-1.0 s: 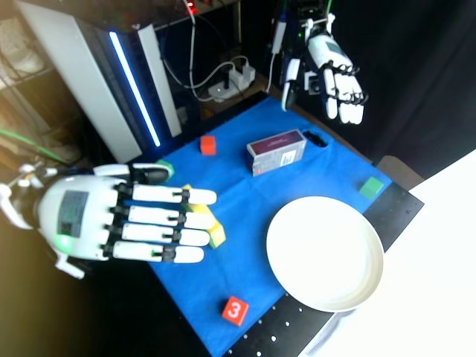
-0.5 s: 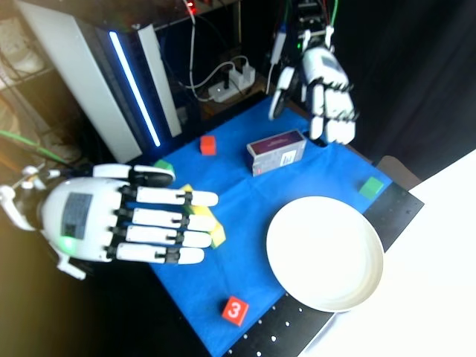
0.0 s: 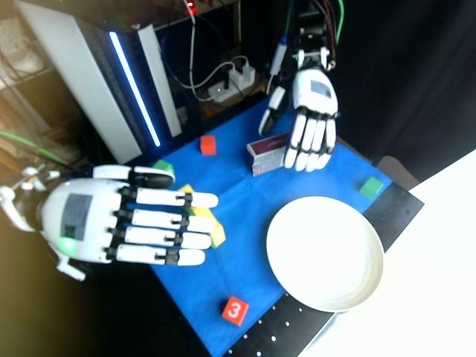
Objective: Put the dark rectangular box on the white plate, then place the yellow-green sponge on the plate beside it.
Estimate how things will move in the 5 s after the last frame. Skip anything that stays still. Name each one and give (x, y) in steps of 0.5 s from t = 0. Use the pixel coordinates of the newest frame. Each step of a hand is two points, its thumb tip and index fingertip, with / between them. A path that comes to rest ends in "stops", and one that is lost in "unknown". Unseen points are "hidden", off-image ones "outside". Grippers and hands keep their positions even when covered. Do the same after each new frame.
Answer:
dark purple rectangular box: (276, 152) (306, 152) (320, 181) (334, 209) (343, 226) stops
yellow-green sponge: (202, 216) (202, 216) (202, 216) (202, 216) (202, 216) (202, 216) (202, 216) (202, 216) (205, 214) (208, 206) (238, 194)
left robot hand: (173, 178)/(217, 201) (174, 181)/(218, 204) (176, 184)/(220, 205) (178, 187)/(221, 206) (178, 191)/(222, 204) (174, 195)/(220, 200) (175, 199)/(225, 193) (185, 200)/(239, 183) (190, 203)/(236, 190) (192, 202)/(224, 195) (220, 191)/(253, 190)
right robot hand: (262, 134)/(288, 167) (293, 137)/(321, 150) (304, 161)/(339, 183) (316, 184)/(357, 215) (315, 183)/(362, 213) (297, 144)/(348, 159) (289, 117)/(345, 118) (297, 108)/(358, 97) (297, 106)/(357, 92) (299, 106)/(356, 91) (295, 107)/(353, 94)

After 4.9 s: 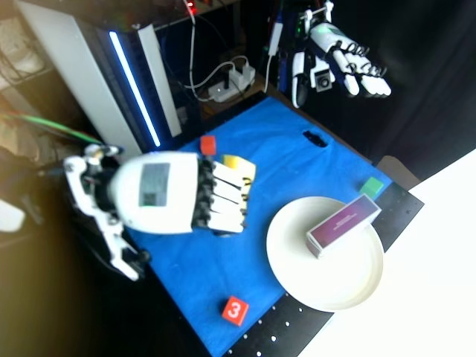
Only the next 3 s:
dark purple rectangular box: (343, 226) (345, 227) (348, 238) (351, 248) stops
yellow-green sponge: (231, 190) (267, 212) (300, 211) (327, 212) (326, 221) (325, 228) (325, 228)
white plate: (325, 254) (329, 256) (337, 258) (344, 260) stops
left robot hand: (212, 186)/(245, 184) (251, 211)/(281, 213) (285, 208)/(317, 210) (308, 200)/(348, 203) (285, 175)/(356, 174) (247, 157)/(329, 158) (150, 166)/(161, 190)
right robot hand: (296, 106)/(355, 94) (291, 107)/(348, 97) (286, 107)/(345, 102) (282, 106)/(342, 105) (281, 103)/(343, 99) (280, 98)/(344, 89) (277, 85)/(341, 64)

